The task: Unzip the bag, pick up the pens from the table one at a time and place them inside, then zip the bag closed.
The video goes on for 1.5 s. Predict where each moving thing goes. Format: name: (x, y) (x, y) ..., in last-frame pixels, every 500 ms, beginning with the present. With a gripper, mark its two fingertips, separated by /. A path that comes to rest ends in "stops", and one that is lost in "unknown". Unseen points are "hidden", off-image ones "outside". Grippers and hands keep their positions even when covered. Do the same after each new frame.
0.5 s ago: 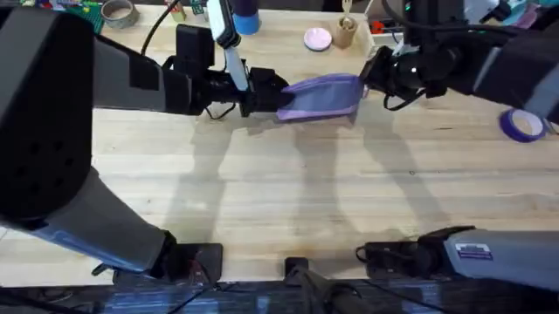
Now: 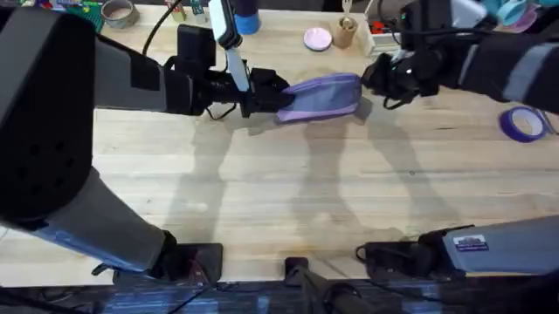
robot's left gripper: (294, 93)/(294, 93) (294, 93)/(294, 93) (289, 76)/(299, 108) (253, 51)/(279, 81)
robot's right gripper: (373, 86)/(377, 89) (381, 58)/(423, 74) (381, 57)/(425, 70) (397, 60)/(448, 68)

